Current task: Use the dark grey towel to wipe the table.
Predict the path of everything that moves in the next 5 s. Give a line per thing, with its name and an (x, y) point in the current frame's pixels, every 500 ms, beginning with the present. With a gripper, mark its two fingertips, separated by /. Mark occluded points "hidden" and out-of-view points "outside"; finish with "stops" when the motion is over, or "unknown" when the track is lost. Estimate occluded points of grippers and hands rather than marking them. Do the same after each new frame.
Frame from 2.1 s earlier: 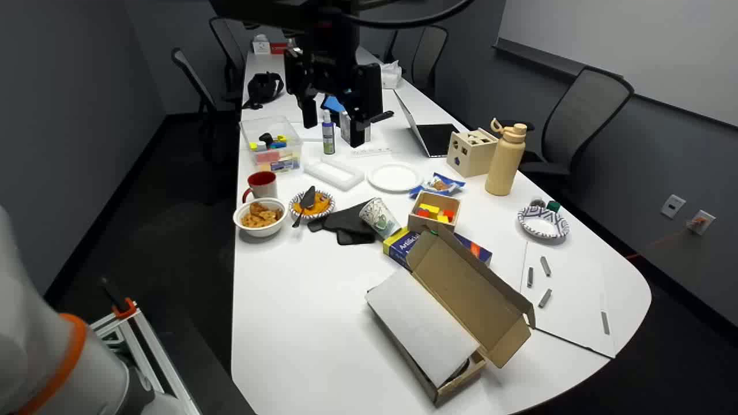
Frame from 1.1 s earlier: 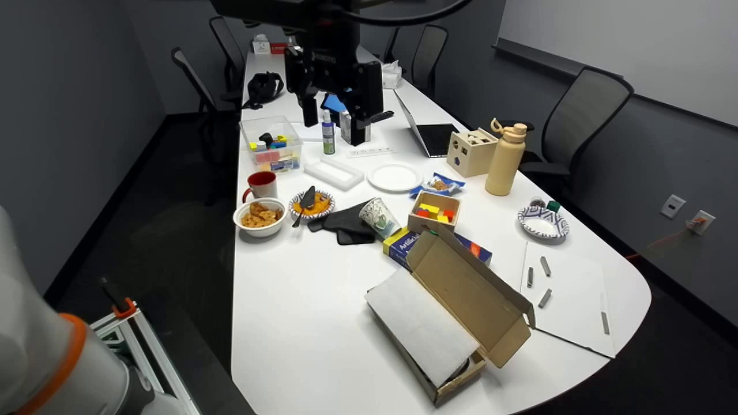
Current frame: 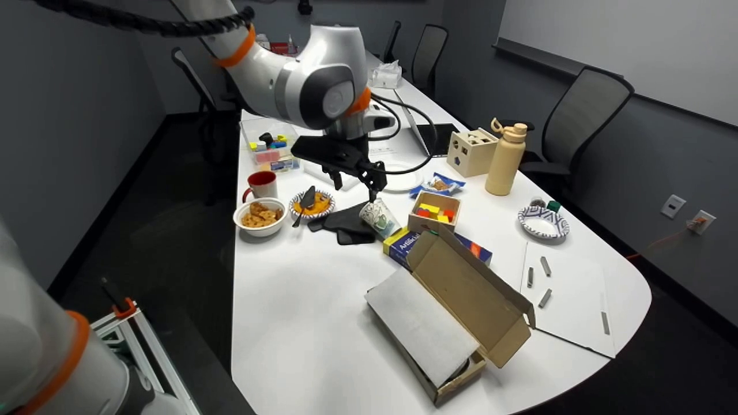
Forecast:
dark grey towel: (351, 224) (351, 224) (351, 224) (351, 224) (353, 222) (353, 224) (334, 243) (315, 263) (308, 273) (297, 278) (285, 282)
patterned paper cup: (379, 218) (382, 219) (382, 218) (383, 218) (385, 216) (384, 218) (374, 226) (366, 241) stops
gripper: (372, 200)/(340, 190) (364, 219)/(336, 209) (365, 227)/(338, 218) (367, 235)/(340, 229) (362, 232)/(349, 230) (356, 234)/(353, 234) (336, 250)/(332, 249) (307, 276)/(304, 275) (297, 288)/(294, 286) (297, 289)/(294, 287) (277, 291)/(274, 290)

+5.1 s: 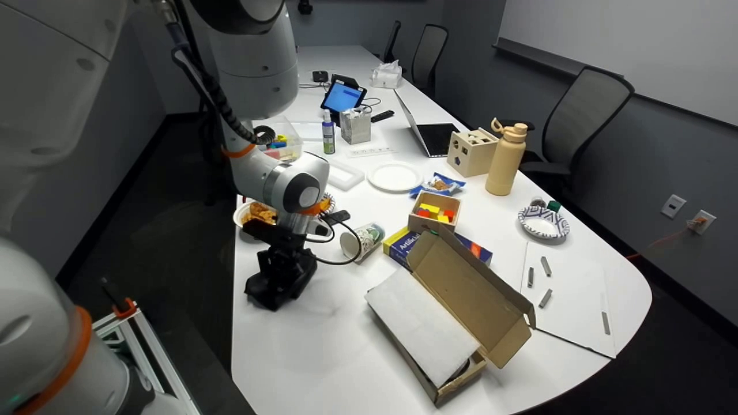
dark grey towel: (281, 282) (288, 311) (316, 333) (322, 305) (323, 280) (295, 277) (283, 300) (285, 329) (297, 329) (303, 297) (300, 272)
gripper: (273, 296)/(270, 295) (272, 328)/(270, 325) (299, 348)/(297, 345) (314, 317)/(311, 314) (310, 291)/(307, 288) (285, 289)/(282, 287) (267, 313)/(264, 310) (267, 347)/(264, 344) (285, 355)/(283, 351) (301, 308)/(298, 305) (291, 283)/(288, 281)

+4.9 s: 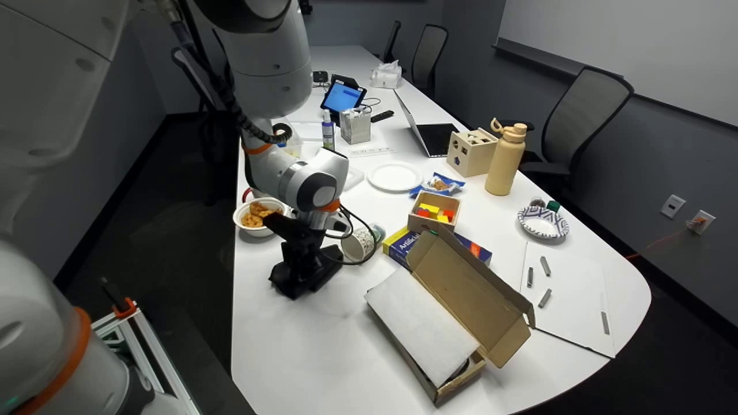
dark grey towel: (307, 273) (283, 272) (273, 288) (278, 322) (294, 336) (301, 310) (300, 279) (292, 266) (291, 239) (315, 205) (339, 197)
gripper: (295, 286)/(292, 284) (273, 284)/(270, 282) (260, 301)/(257, 299) (263, 338)/(260, 335) (279, 355)/(276, 352) (295, 322)/(292, 319) (289, 291)/(285, 289) (280, 281)/(277, 280) (276, 250)/(273, 249) (301, 213)/(299, 212) (330, 206)/(327, 205)

